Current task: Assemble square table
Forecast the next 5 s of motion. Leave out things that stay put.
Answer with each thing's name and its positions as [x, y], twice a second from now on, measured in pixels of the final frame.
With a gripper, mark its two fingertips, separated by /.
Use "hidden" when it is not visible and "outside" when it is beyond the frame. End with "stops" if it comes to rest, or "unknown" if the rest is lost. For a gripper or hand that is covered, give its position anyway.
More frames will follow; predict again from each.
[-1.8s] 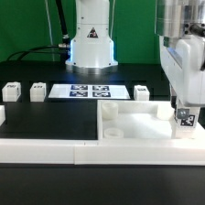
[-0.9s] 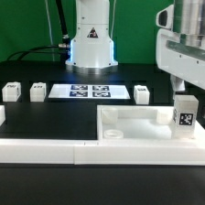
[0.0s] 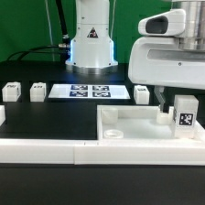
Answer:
white table leg with tags: [185, 117] [185, 117] [185, 117] [184, 117] [180, 117] [181, 116] [182, 115] stops
gripper: [170, 112]/outside [160, 111]/[199, 109] [162, 111]/[201, 109] [161, 114]/[202, 113] [172, 113]/[191, 113] [175, 112]/[194, 114] [182, 117]/[185, 117] [171, 111]/[202, 119] [171, 108]/outside [176, 110]/outside [174, 114]/outside

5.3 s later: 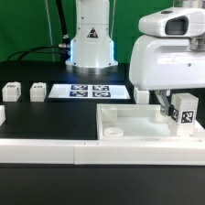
white square tabletop: [144, 124] [144, 124] [143, 123] [139, 122] [138, 123] [139, 124] stops
white table leg with tags: [184, 115] [184, 115] [184, 115] [177, 116] stops
gripper: [171, 115]/outside [178, 114]/[200, 113] [177, 114]/[196, 115] [172, 112]/[190, 116] [162, 111]/[180, 117] [154, 109]/[189, 120] [154, 109]/[189, 120] [164, 93]/[202, 101] [170, 78]/outside [163, 87]/[200, 88] [161, 88]/[194, 88]

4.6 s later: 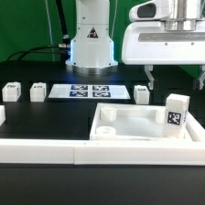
white table leg with tags: [142, 94] [142, 94] [142, 94] [142, 94] [142, 94] [142, 94] [142, 94] [142, 94] [141, 91] [137, 83] [130, 74]
gripper: [159, 89]/[195, 89] [161, 88]/[194, 88] [148, 86]/[179, 86] [143, 83]/[173, 83] [133, 88]/[160, 89] [130, 89]/[157, 91] [131, 90]/[156, 95] [134, 91]/[151, 94] [137, 92]/[148, 94] [136, 91]/[147, 93] [124, 68]/[136, 69]

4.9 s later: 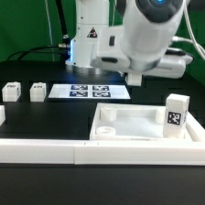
white table leg with tags: [134, 77] [118, 64] [104, 57] [94, 60] [72, 49] [63, 47] [84, 66] [93, 76] [86, 83] [96, 91] [111, 98]
gripper: [126, 73]/[138, 74] [125, 67]/[138, 68] [91, 59]/[106, 59] [88, 62]/[103, 62] [67, 51]/[84, 51] [51, 46]/[69, 47] [73, 65]/[91, 66] [82, 78]/[100, 79] [71, 82]/[88, 83] [98, 87]/[117, 85] [108, 104]/[126, 103]

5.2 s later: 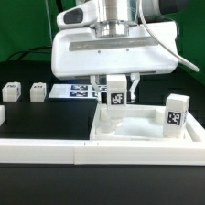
white square tabletop: [139, 124] [139, 124] [139, 124] [138, 123] [134, 123] [133, 122] stops
white table leg with tags: [176, 117] [176, 116] [176, 116] [176, 114] [175, 110] stops
white table leg with tags: [117, 101] [113, 104] [109, 107] [109, 110] [113, 112] stops
gripper: [107, 105]/[125, 104] [95, 94]/[113, 93] [96, 104]/[113, 104] [99, 114]/[116, 114] [102, 116]/[122, 116] [92, 116]/[131, 116] [92, 116]/[132, 116] [91, 99]/[132, 97] [105, 99]/[145, 94] [98, 97]/[139, 95] [95, 105]/[136, 105]

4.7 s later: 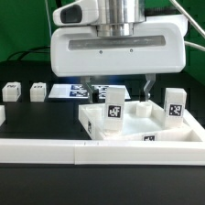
white square tabletop: [133, 122] [133, 122] [133, 122] [137, 123] stops
white table leg with tags: [175, 109] [175, 109] [175, 109] [179, 112] stops
gripper: [98, 101]/[139, 100] [96, 105]/[136, 105] [107, 105]/[125, 105] [107, 106]/[120, 110] [120, 107]/[125, 111] [114, 106]/[134, 114] [105, 108]/[140, 112] [96, 108]/[134, 109] [105, 108]/[123, 109] [107, 106]/[117, 110] [111, 106]/[115, 111]

